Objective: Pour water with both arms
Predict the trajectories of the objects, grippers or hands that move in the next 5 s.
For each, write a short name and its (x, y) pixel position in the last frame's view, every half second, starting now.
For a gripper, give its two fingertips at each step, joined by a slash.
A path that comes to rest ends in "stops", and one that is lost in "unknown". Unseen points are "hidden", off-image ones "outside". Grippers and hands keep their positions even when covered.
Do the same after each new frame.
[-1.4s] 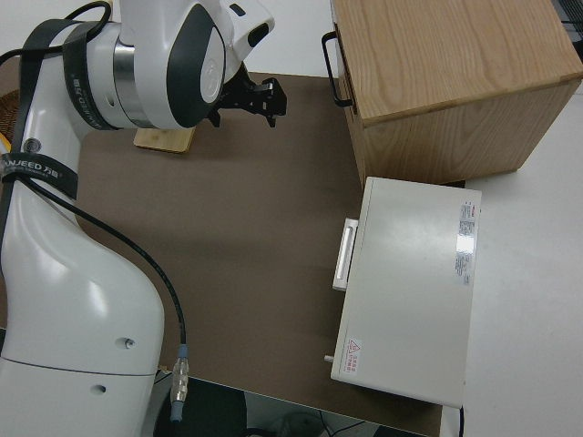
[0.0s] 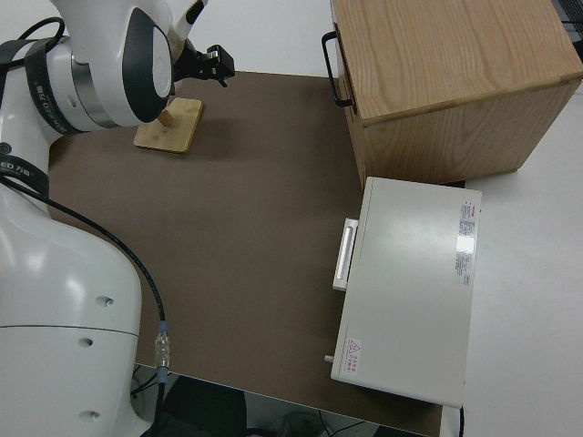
robot's right gripper: (222, 81)/(174, 90) (196, 54)/(159, 82) (179, 50)/(151, 84) (177, 58)/(152, 91) (176, 65)/(153, 97) (173, 67)/(152, 99) (175, 64)/(155, 95) (176, 66)/(157, 95) (174, 72)/(163, 89) stops

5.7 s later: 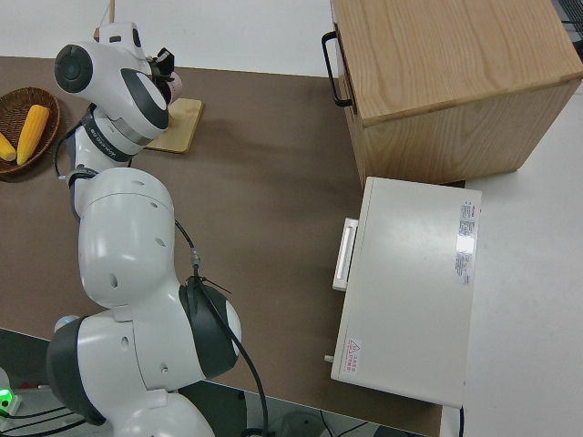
pink mug: (162, 88) (163, 89) (163, 89) (164, 88) (165, 87) (173, 88) (182, 90) (198, 92) (217, 94) (187, 110) (150, 129)
robot's right gripper: (170, 77)/(168, 80) (169, 77)/(168, 79) (171, 77)/(170, 78) (171, 73)/(170, 75) (172, 74)/(171, 76) (175, 77)/(174, 78) (186, 76)/(184, 78) (210, 77)/(209, 79) (230, 81)/(228, 83) (225, 101)/(223, 102) (192, 130)/(190, 130)

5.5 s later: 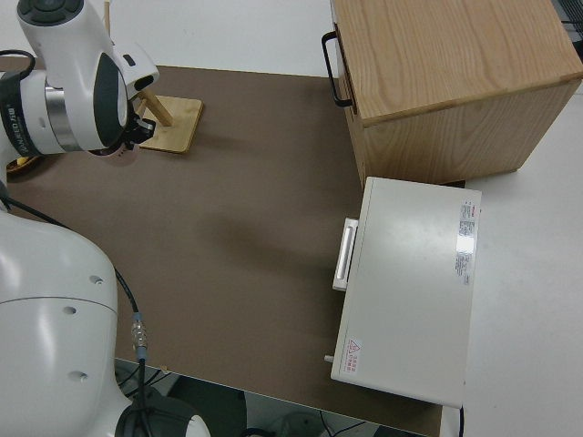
pink mug: (115, 146) (84, 163) (53, 180) hidden hidden hidden hidden hidden hidden hidden (64, 186)
robot's right gripper: (127, 148)/(124, 148) (80, 166)/(78, 165) (63, 184)/(61, 184) (65, 196)/(63, 195) (68, 196)/(66, 195) (69, 199)/(67, 198) (74, 197)/(68, 195) (78, 198)/(66, 193) (86, 199)/(53, 185) (81, 183)/(47, 169) (108, 152)/(70, 145)

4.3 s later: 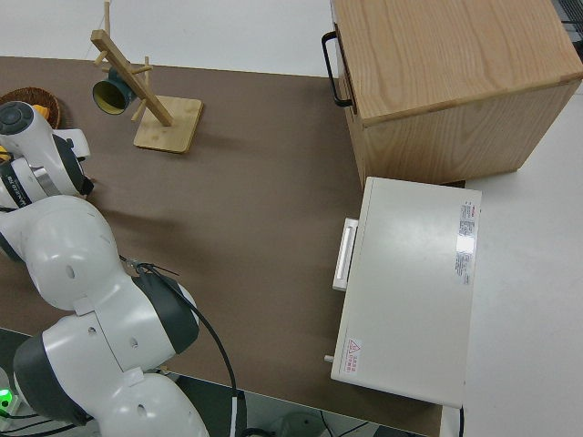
robot's left gripper: outside outside outside outside outside (5, 217)/outside (18, 223)/(3, 215) (23, 222)/(8, 214) stops
robot's right gripper: (83, 191)/(50, 177) (86, 167)/(50, 155) (145, 137)/(105, 135) (217, 123)/(176, 128) (256, 139)/(208, 139) (266, 152)/(217, 149) (262, 151)/(213, 148) (258, 150)/(208, 148) stops

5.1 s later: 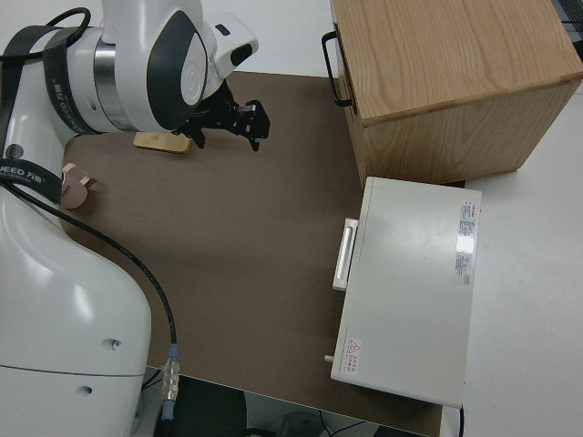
robot's left gripper: (25, 221)/(10, 213) (24, 222)/(9, 214) (24, 222)/(9, 214) (24, 220)/(8, 213) (23, 219)/(7, 213) (19, 217)/(3, 211) (17, 215)/(1, 208) (20, 219)/(3, 212) (21, 210)/(4, 204) outside outside

